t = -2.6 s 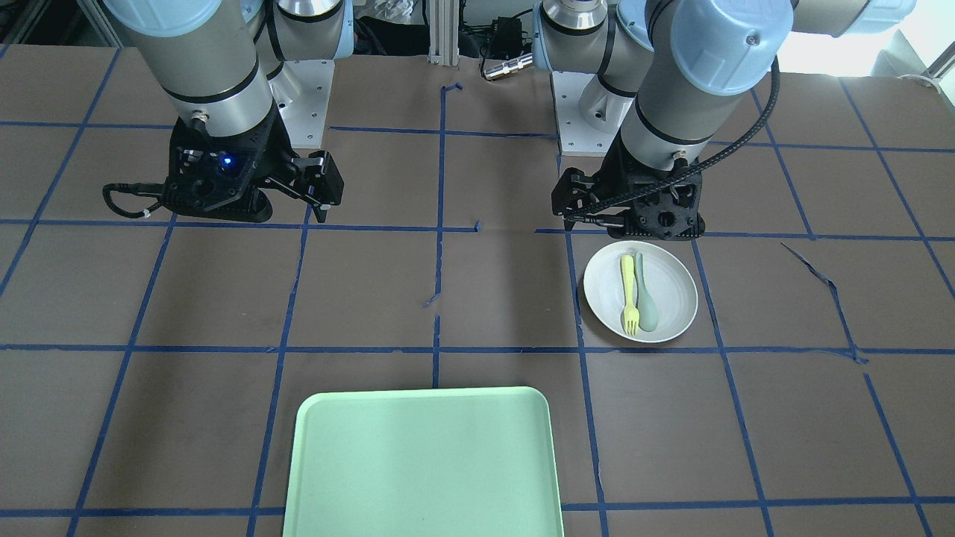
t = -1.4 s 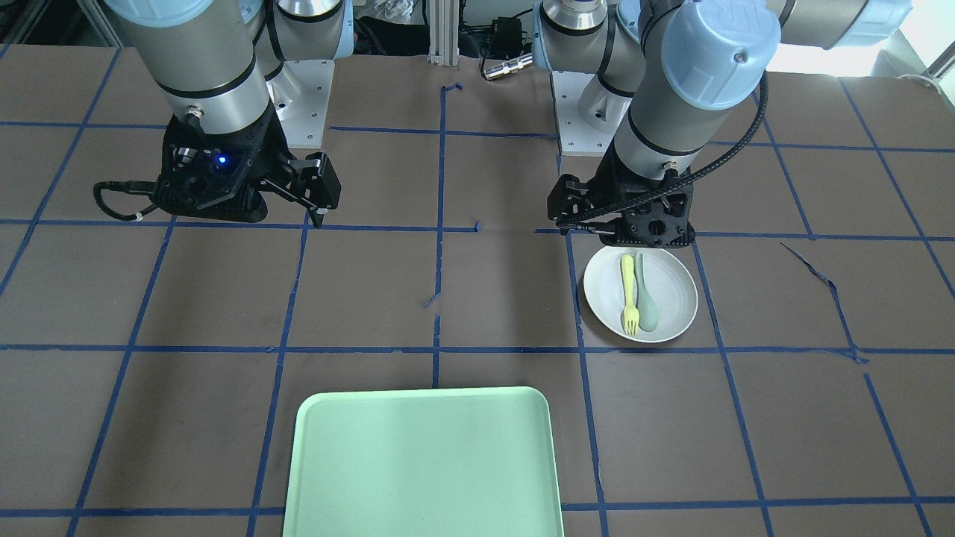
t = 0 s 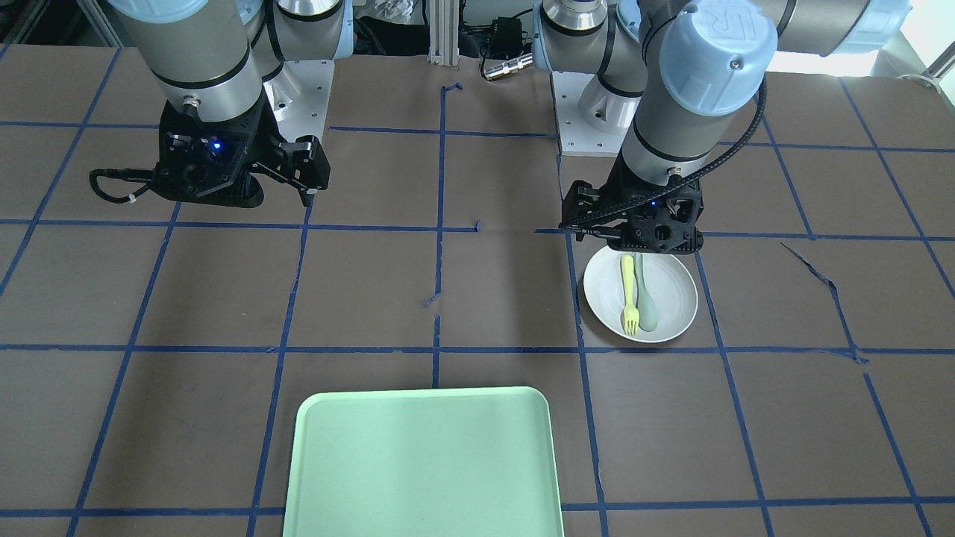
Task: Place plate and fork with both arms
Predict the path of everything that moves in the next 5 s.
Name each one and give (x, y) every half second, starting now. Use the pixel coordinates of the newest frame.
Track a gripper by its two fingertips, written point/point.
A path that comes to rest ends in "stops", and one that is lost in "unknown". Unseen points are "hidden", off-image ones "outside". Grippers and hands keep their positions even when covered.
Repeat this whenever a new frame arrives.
white round plate: (640, 291) (640, 291) (640, 291) (640, 291) (640, 291) (640, 291) (640, 291) (644, 296) (650, 303) (654, 321) (634, 380)
yellow plastic fork: (630, 294) (630, 294) (630, 294) (630, 294) (630, 294) (630, 294) (630, 294) (633, 299) (639, 306) (642, 324) (621, 385)
pale green spoon: (645, 294) (645, 294) (645, 294) (645, 294) (645, 294) (645, 294) (645, 294) (649, 298) (655, 303) (659, 318) (640, 374)
robot's left gripper: (647, 240)/(581, 237) (643, 231)/(577, 228) (648, 209)/(579, 206) (647, 221)/(581, 219) (736, 253)/(674, 260) (758, 284)/(711, 288) (719, 285)/(684, 285) (705, 292)/(675, 290) (696, 299)/(690, 299) (722, 316)/(720, 316) (672, 368)/(670, 369)
robot's right gripper: (306, 202)/(231, 195) (279, 219)/(202, 216) (273, 231)/(200, 227) (288, 233)/(216, 229) (293, 243)/(222, 240) (294, 252)/(225, 248) (296, 253)/(228, 249) stops

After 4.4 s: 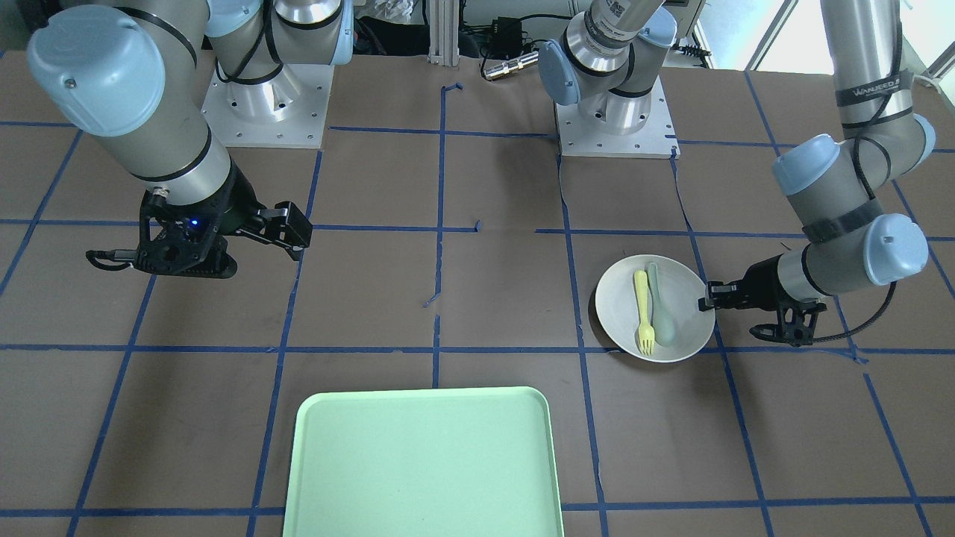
white round plate: (655, 309) (650, 366) (522, 445) (465, 460) (428, 460) (413, 459) stops
yellow plastic fork: (643, 312) (636, 370) (512, 449) (456, 464) (420, 462) (406, 461) stops
pale green spoon: (660, 307) (655, 360) (531, 440) (476, 455) (441, 454) (427, 453) stops
robot's left gripper: (717, 312)/(715, 312) (697, 351)/(696, 351) (574, 430)/(572, 431) (502, 454)/(500, 454) (481, 450)/(476, 449) (513, 466)/(469, 460) (644, 437)/(586, 430) (708, 406)/(651, 396) stops
robot's right gripper: (296, 256)/(228, 253) (296, 259)/(227, 256) (296, 259)/(227, 256) (296, 259)/(228, 255) (297, 260)/(228, 256) (295, 294)/(225, 293) (333, 378)/(263, 380) (378, 433)/(335, 436) (407, 449)/(376, 453) (419, 451)/(386, 455) (419, 458)/(385, 463)

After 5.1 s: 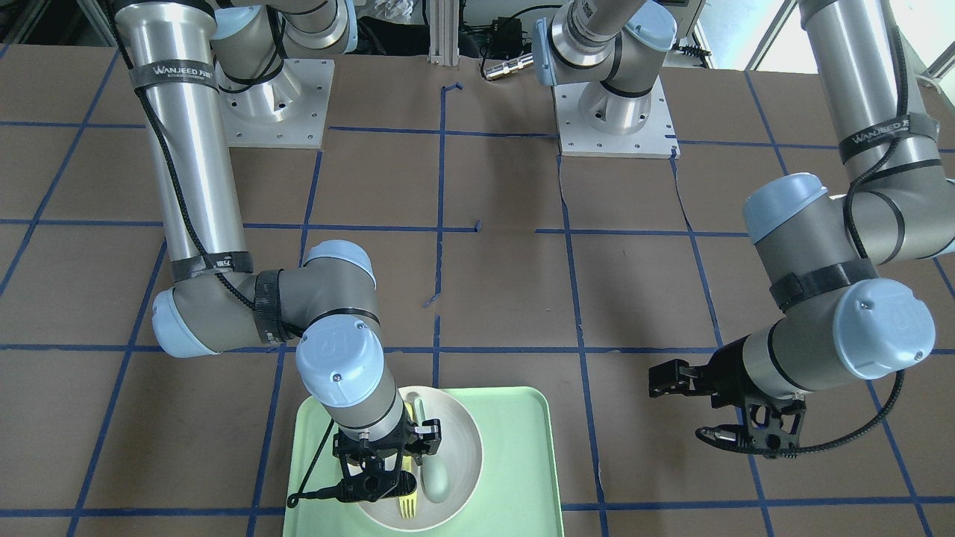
yellow plastic fork: (406, 461) (406, 461) (406, 461) (405, 461) (405, 461) (381, 467) (342, 477) (309, 487) stops
robot's left gripper: (710, 399)/(653, 390) (709, 399)/(653, 391) (709, 399)/(653, 391) (709, 400)/(653, 391) (709, 400)/(653, 391) (709, 400)/(653, 391) (710, 400)/(654, 391) (709, 399)/(652, 390) (704, 396)/(648, 388) (705, 396)/(649, 387) (716, 377)/(654, 371)
robot's right gripper: (418, 459)/(384, 464) (414, 461)/(380, 466) (416, 461)/(382, 465) (414, 461)/(385, 465) (410, 462)/(397, 464) (408, 461)/(398, 462) (380, 473)/(369, 474) (313, 495)/(302, 496) (316, 498)/(306, 499) (329, 489)/(292, 491) (325, 416)/(259, 420)

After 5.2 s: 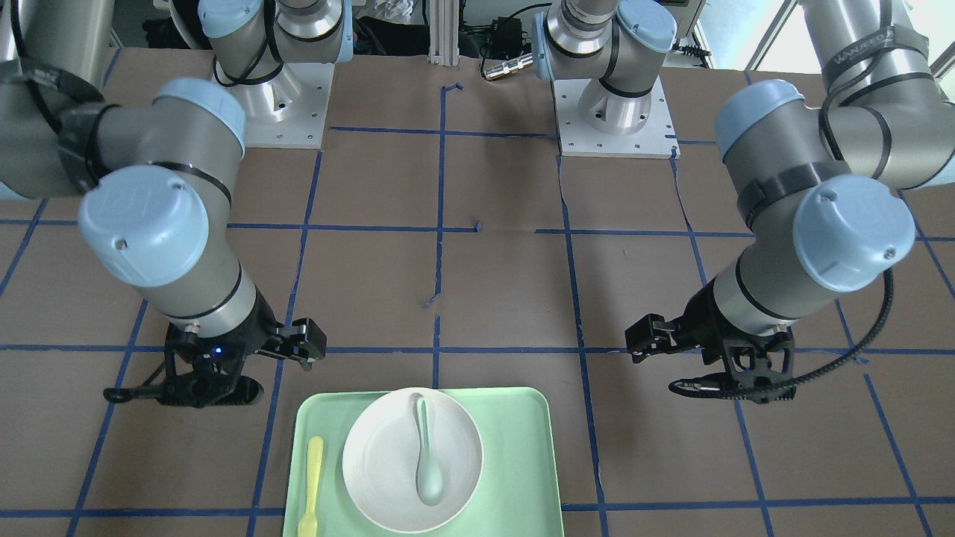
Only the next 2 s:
robot's left gripper: (702, 357)/(638, 357) (659, 298)/(593, 302) (670, 263)/(602, 268) (670, 222)/(602, 230) (664, 208)/(597, 218)
robot's right gripper: (309, 365)/(238, 367) (291, 239)/(215, 236) (307, 206)/(230, 203) stops

